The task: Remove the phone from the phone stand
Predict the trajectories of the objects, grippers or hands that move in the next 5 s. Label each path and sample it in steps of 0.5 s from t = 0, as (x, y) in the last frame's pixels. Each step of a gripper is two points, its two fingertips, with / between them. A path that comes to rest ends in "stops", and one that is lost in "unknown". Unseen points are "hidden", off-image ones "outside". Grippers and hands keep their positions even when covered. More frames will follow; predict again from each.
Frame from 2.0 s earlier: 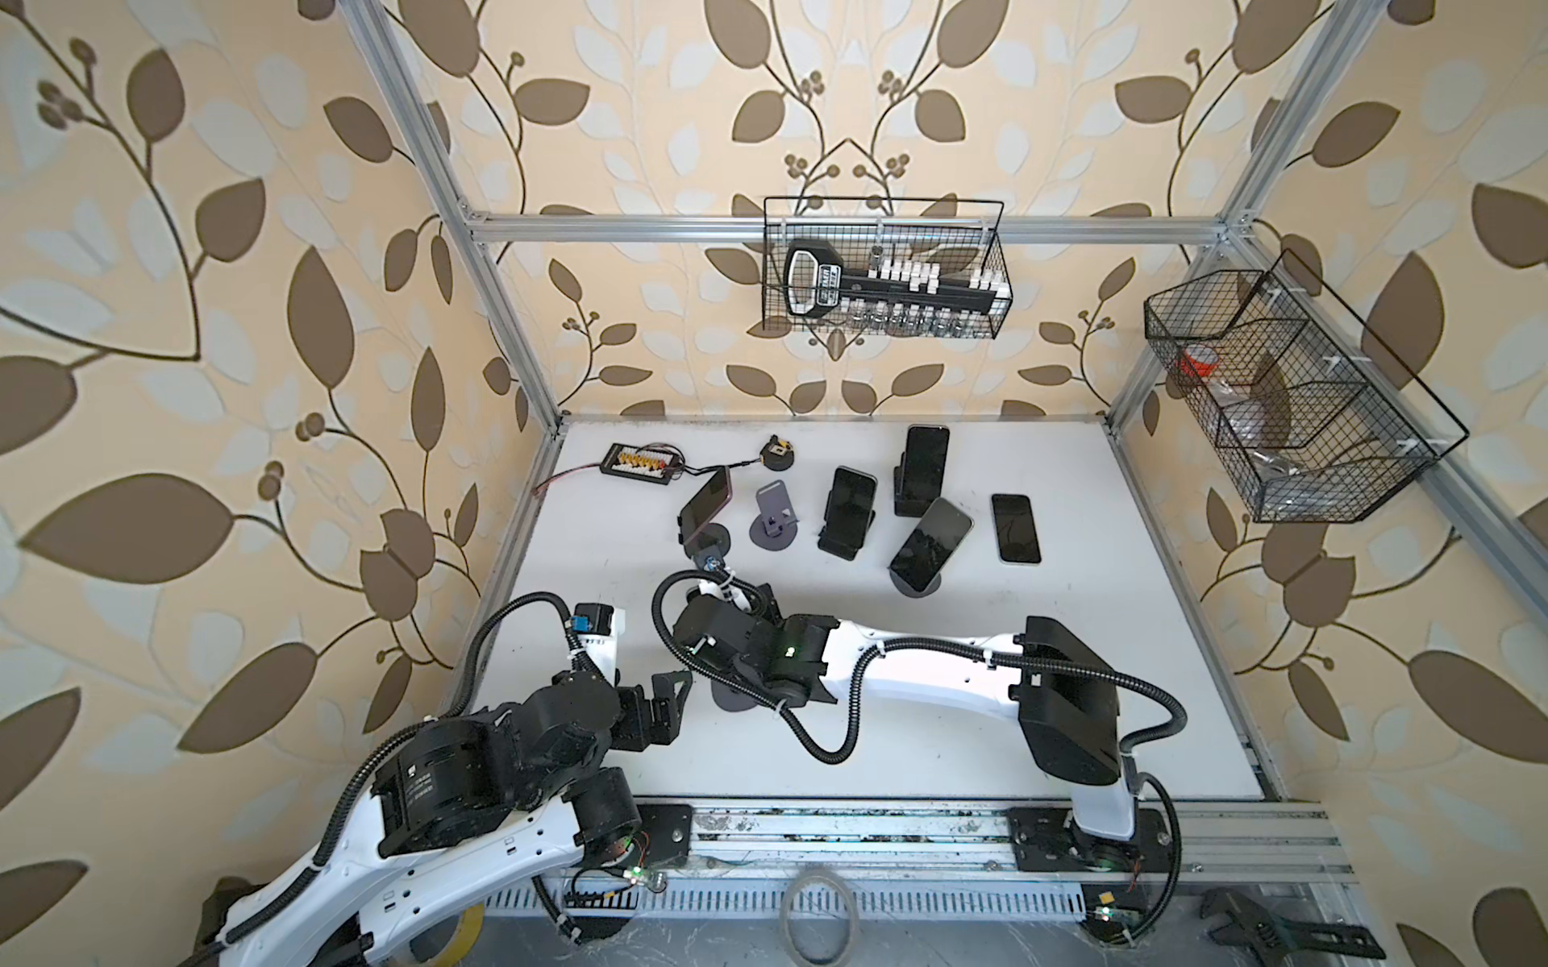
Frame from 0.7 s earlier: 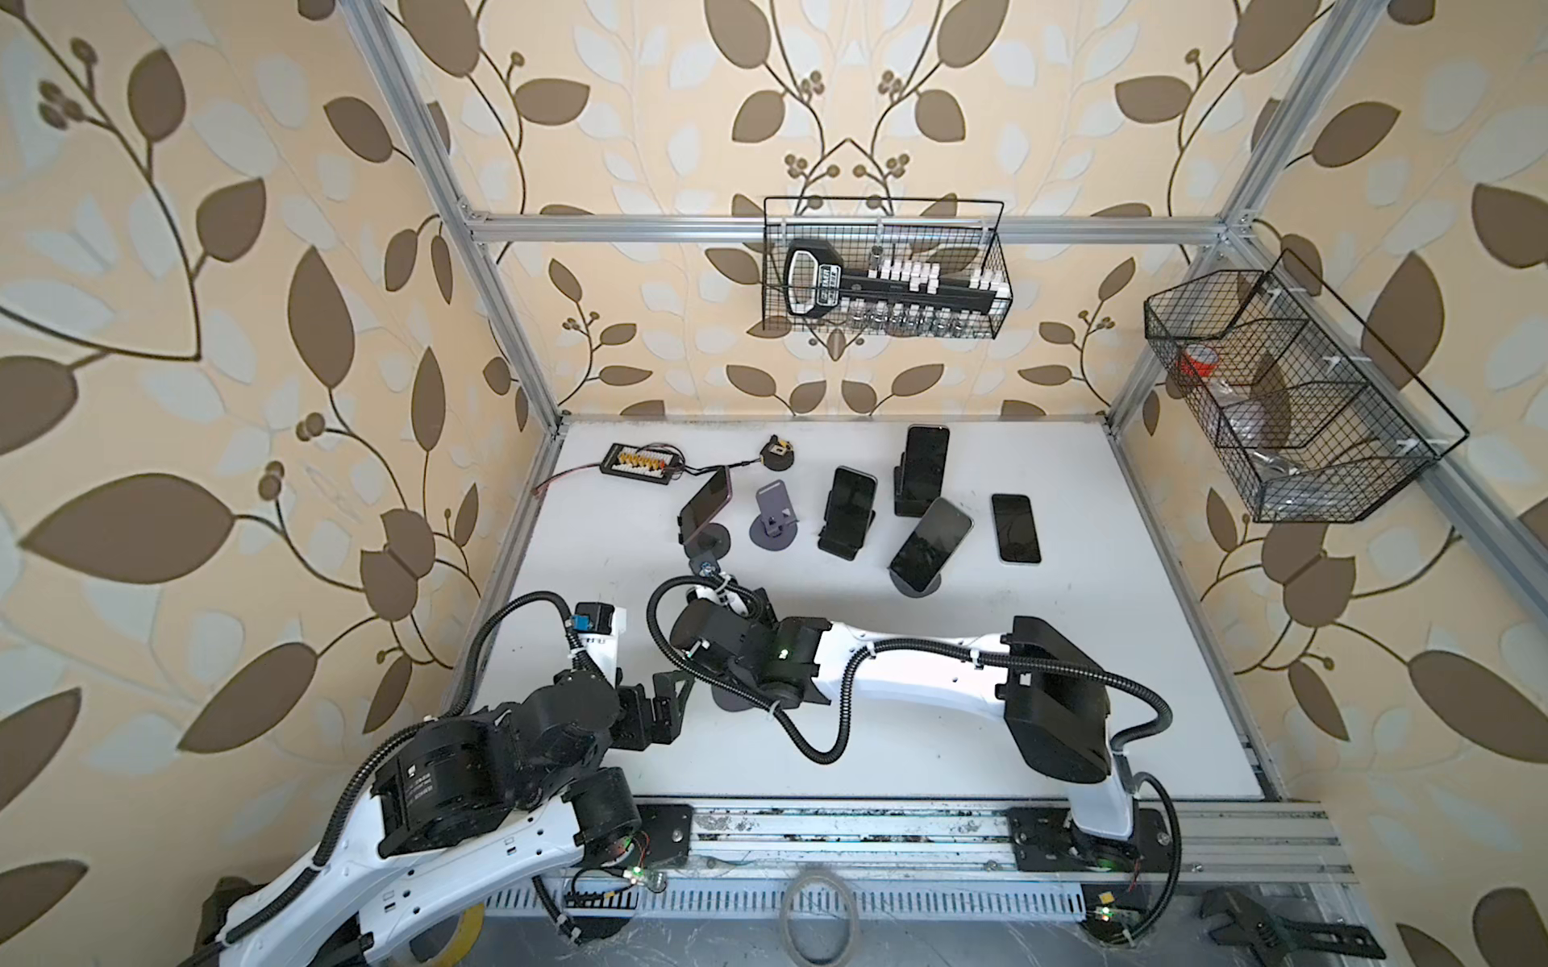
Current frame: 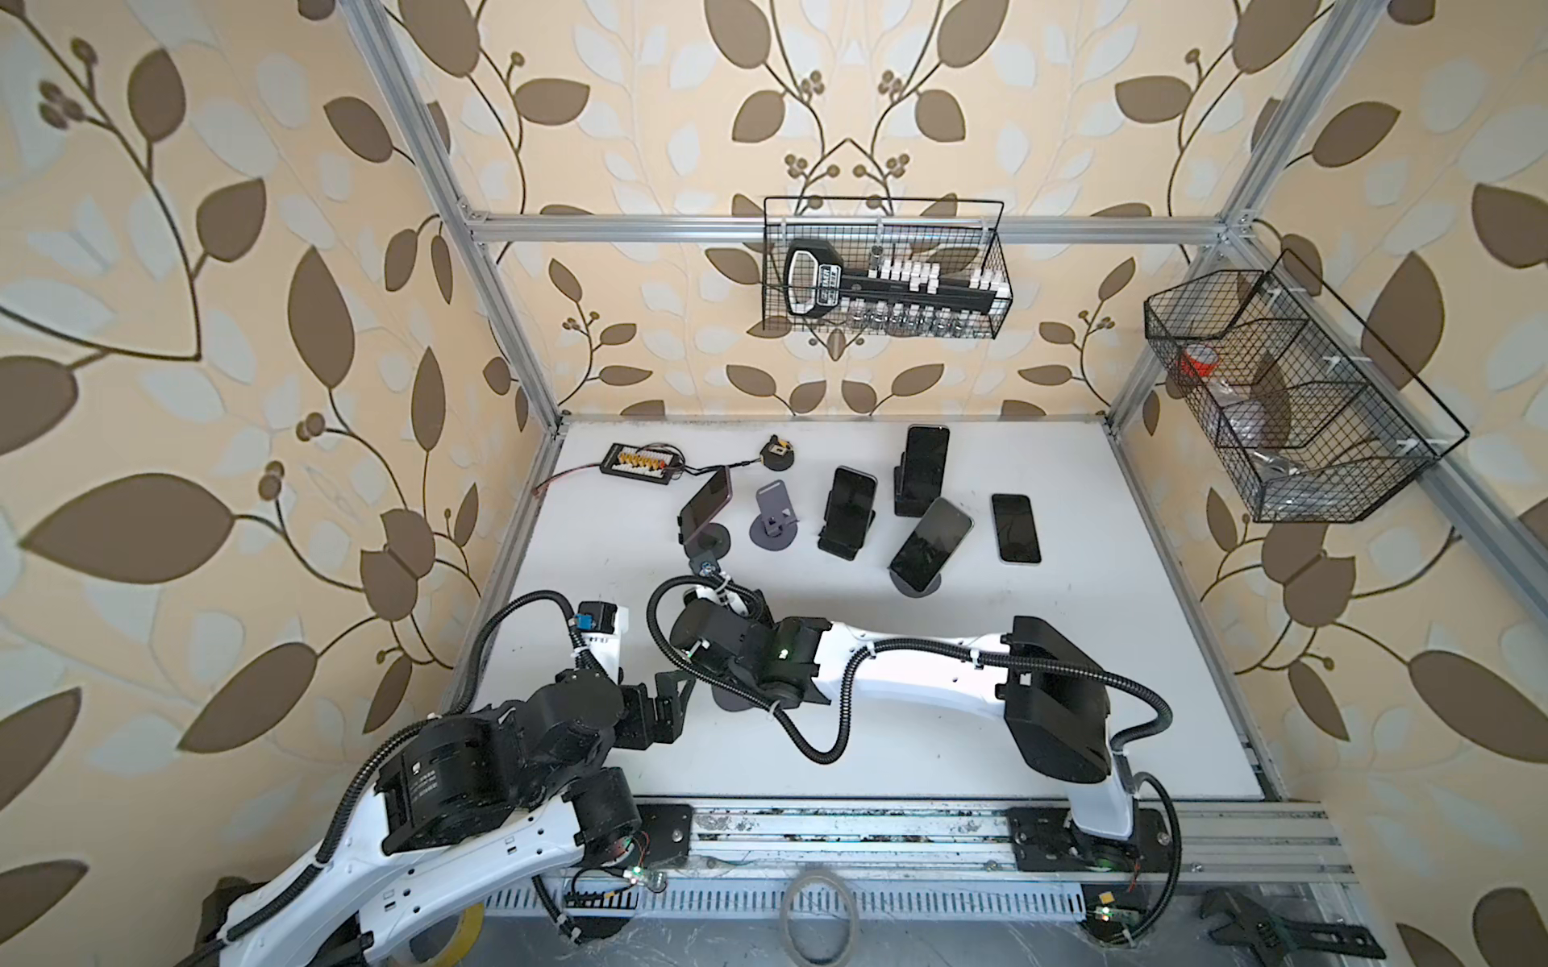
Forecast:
black smartphone: hidden hidden hidden hidden (726, 629) (776, 613) (831, 593) (873, 575) (890, 570) (920, 559) (970, 552)
robot's left gripper: (625, 674)/(694, 678) (627, 674)/(695, 678) (632, 675)/(701, 680) (632, 675)/(702, 680) (633, 673)/(703, 680) (677, 642)/(747, 658) (745, 599)/(812, 626) (799, 574)/(861, 612) (804, 572)/(864, 612) (817, 563)/(876, 605) (852, 557)/(909, 601)
robot's right gripper: (694, 623)/(738, 601) (691, 624)/(735, 602) (691, 625)/(734, 601) (694, 618)/(738, 594) (704, 616)/(748, 592) (745, 606)/(789, 584) (805, 577)/(849, 562) (847, 568)/(891, 560) (862, 560)/(904, 555) (900, 543)/(941, 544) (953, 533)/(996, 538)

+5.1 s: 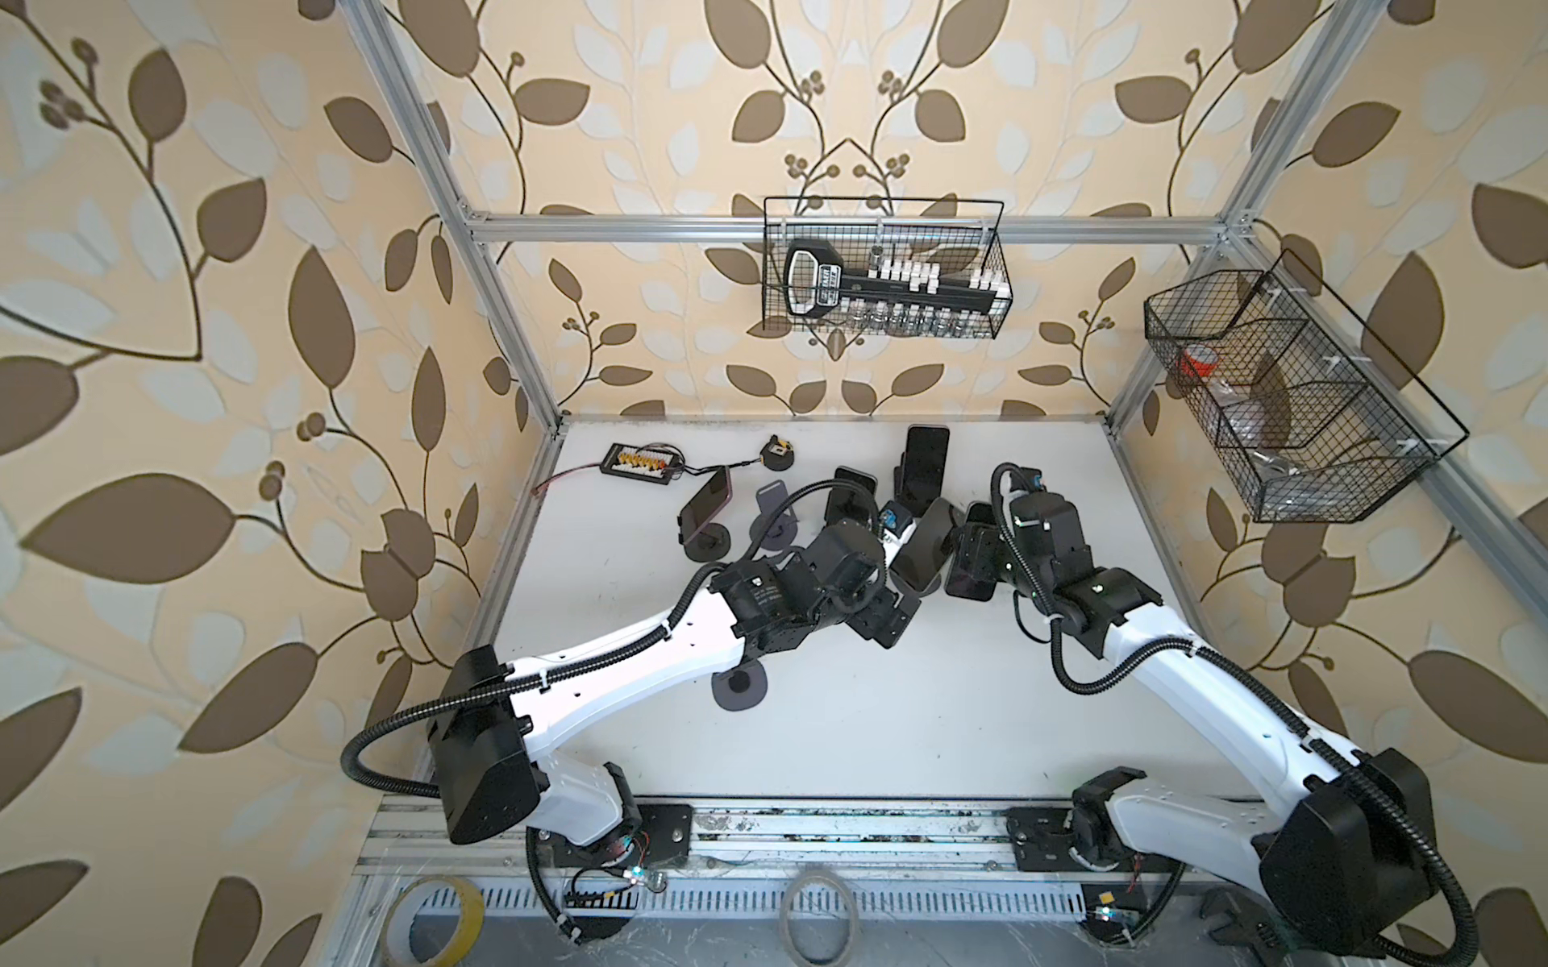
black smartphone: (977, 551) (986, 565) (1012, 581) (1034, 612) (1027, 618) stops
robot's left gripper: (858, 559)/(914, 603) (880, 570)/(933, 615) (876, 584)/(927, 630) (874, 582)/(924, 629) (870, 573)/(921, 621) stops
robot's right gripper: (956, 535)/(999, 540) (966, 547)/(1009, 552) (991, 561)/(1036, 569) (1016, 593)/(1060, 605) (1006, 603)/(1050, 613) stops

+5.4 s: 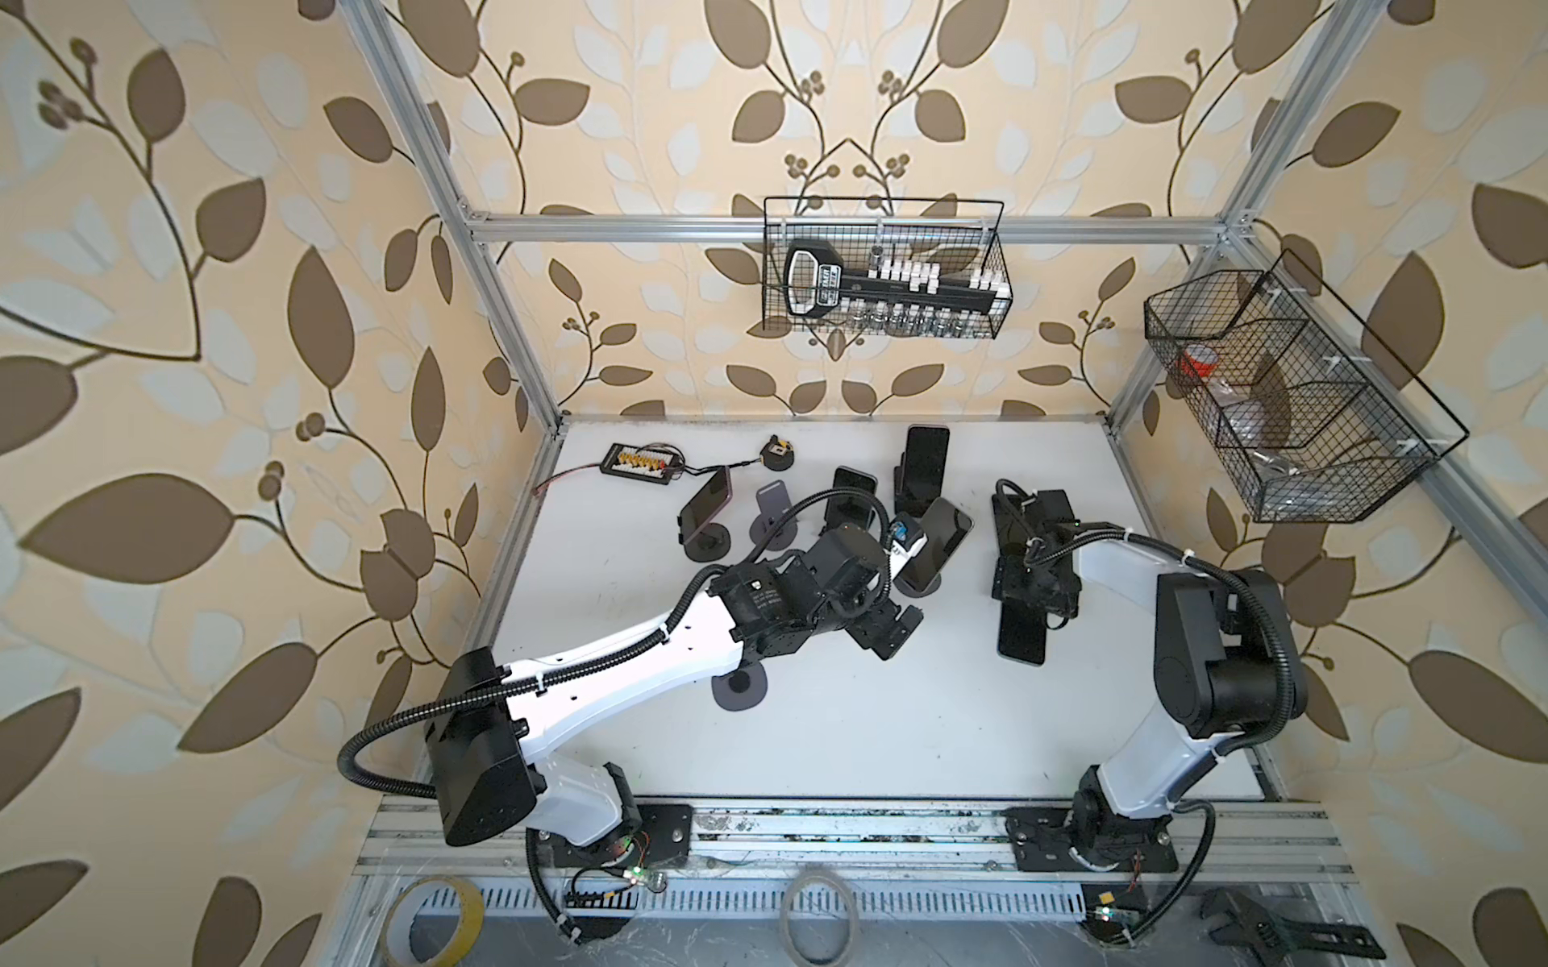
robot's left gripper: (866, 566)/(918, 617) (866, 565)/(918, 617) (865, 563)/(915, 615) (864, 564)/(915, 615) (865, 566)/(915, 617) (864, 566)/(914, 617) (861, 564)/(909, 616) (842, 547)/(893, 593) (833, 535)/(886, 577) (837, 544)/(890, 577) (844, 553)/(877, 560)
robot's right gripper: (999, 596)/(1047, 609) (999, 593)/(1048, 606) (1004, 572)/(1055, 588) (1000, 553)/(1051, 569) (1011, 538)/(1062, 555) (1036, 523)/(1080, 540) (1041, 502)/(1086, 519) (999, 510)/(1040, 521) (952, 513)/(992, 517) (931, 537)/(956, 541) (933, 530)/(959, 533)

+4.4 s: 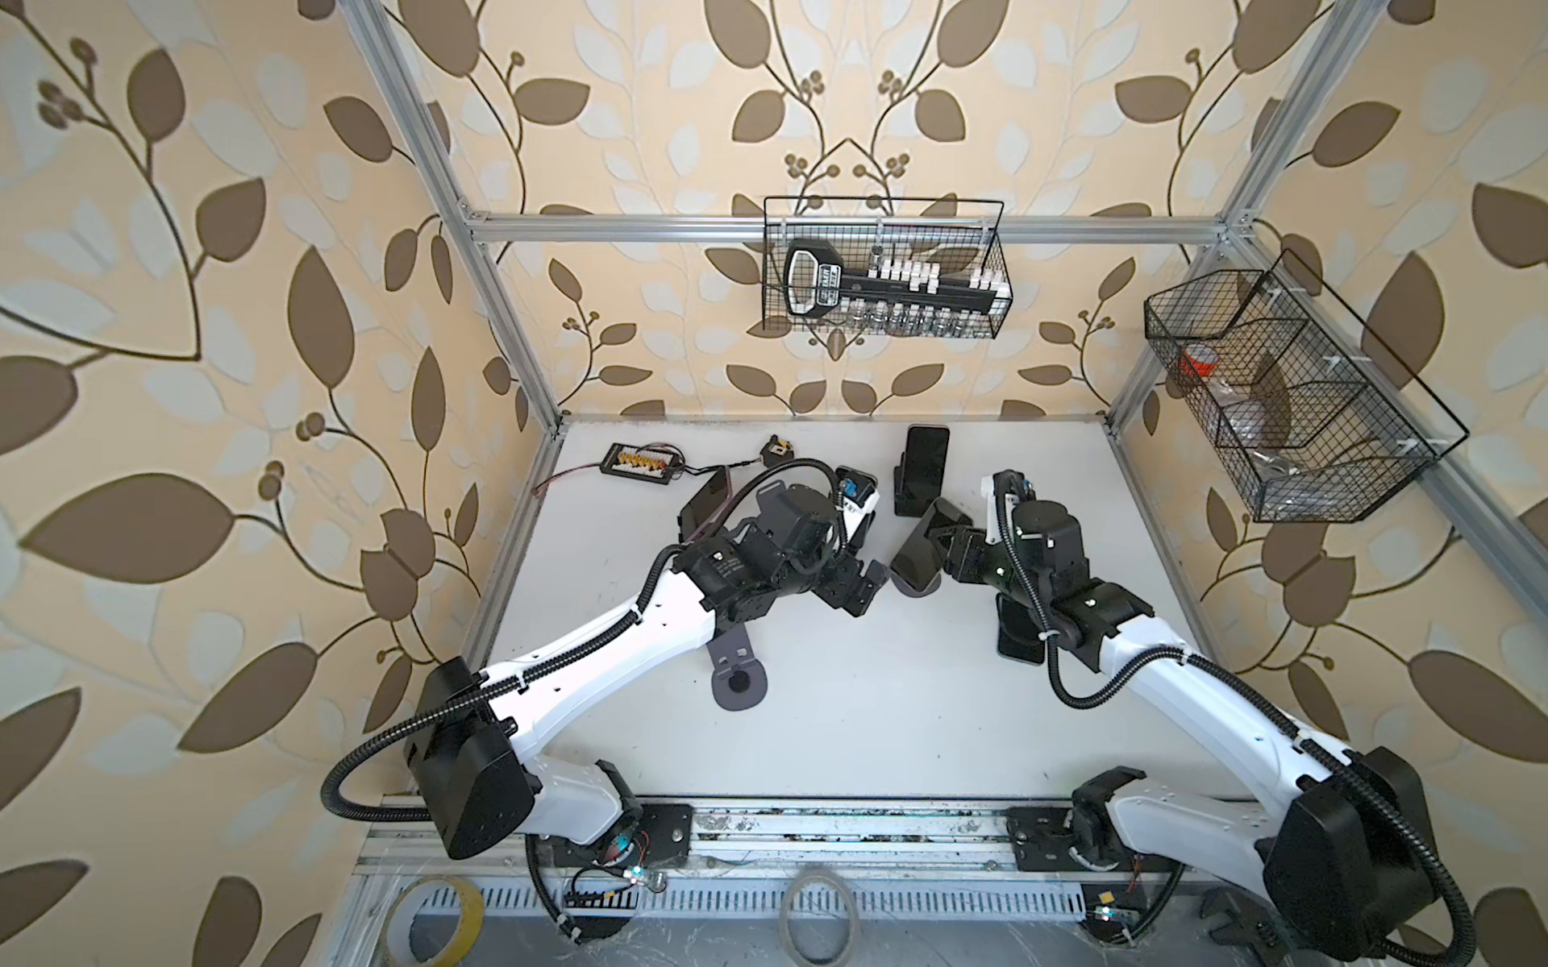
robot's left gripper: (834, 537)/(888, 576) (848, 556)/(882, 566) (860, 559)/(875, 559) (873, 567)/(888, 567) stops

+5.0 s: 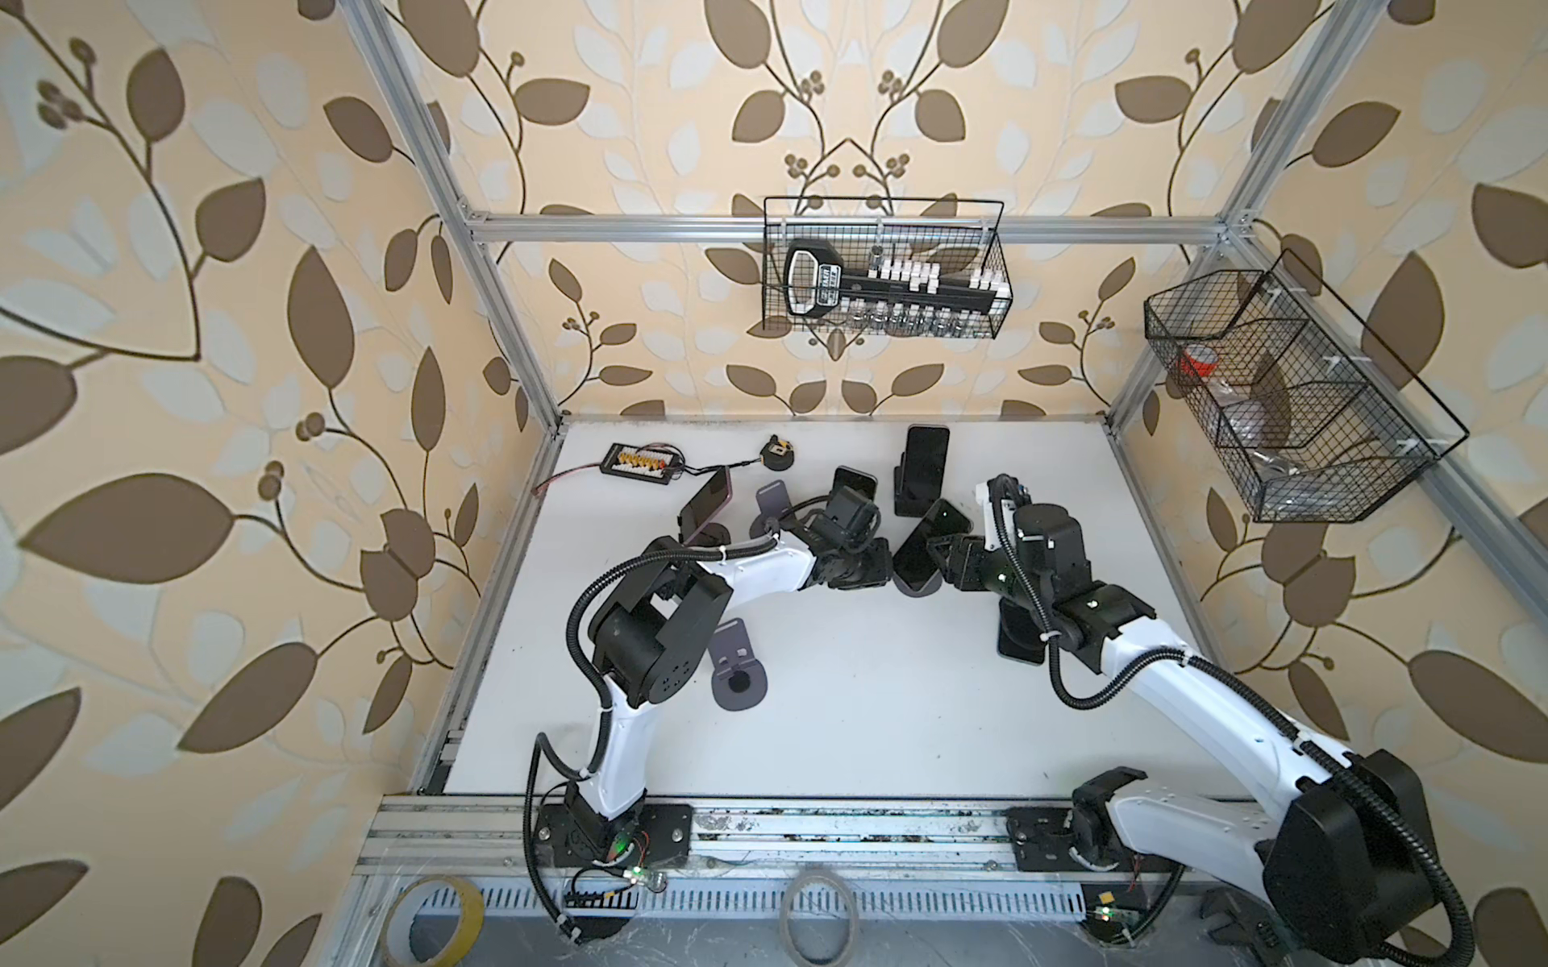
robot's left gripper: (883, 574)/(892, 572) (878, 570)/(888, 569) (882, 562)/(893, 561) (883, 564)/(893, 564) (886, 568)/(894, 567) (887, 571)/(895, 571) (885, 574)/(894, 573) (884, 552)/(894, 552) (848, 507)/(884, 515) (808, 498)/(861, 514) (804, 498)/(860, 515)
robot's right gripper: (929, 545)/(955, 546) (962, 541)/(980, 545) (951, 552)/(970, 556) (948, 557)/(964, 561) (948, 553)/(960, 557) (949, 549)/(960, 553) (952, 543)/(964, 547) (950, 530)/(975, 539) (921, 522)/(963, 534) stops

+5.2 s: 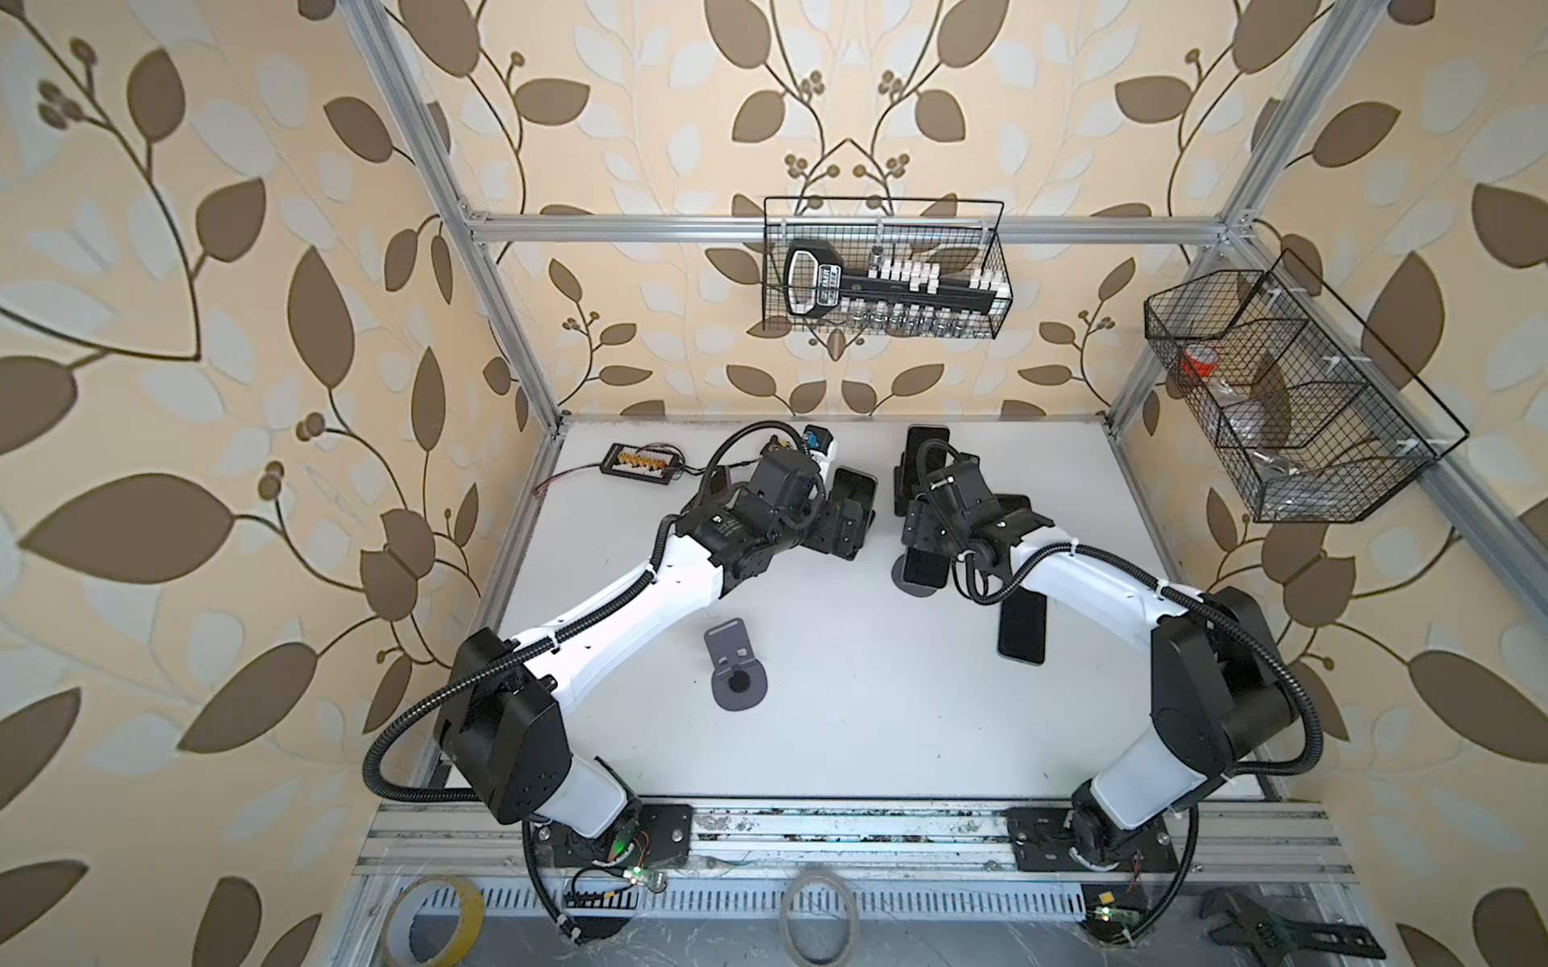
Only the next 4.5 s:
black smartphone with light rim: (929, 542) (927, 540) (926, 539) (926, 539) (926, 537) (930, 531) (939, 524) (951, 538) (952, 556) (946, 575)
robot's left gripper: (804, 498)/(860, 515) (804, 499)/(860, 516) (804, 499)/(860, 516) (804, 499)/(860, 516) (804, 499)/(860, 516) (804, 499)/(860, 516) (805, 500)/(860, 517) (811, 510)/(863, 527) (825, 508)/(875, 532) (841, 510)/(888, 544)
robot's right gripper: (909, 522)/(959, 534) (905, 518)/(952, 528) (906, 517)/(950, 525) (908, 519)/(949, 524) (903, 520)/(944, 522) (905, 510)/(947, 511) (913, 498)/(955, 499) (928, 518)/(971, 518) (926, 531)/(968, 530) (922, 552)/(963, 552)

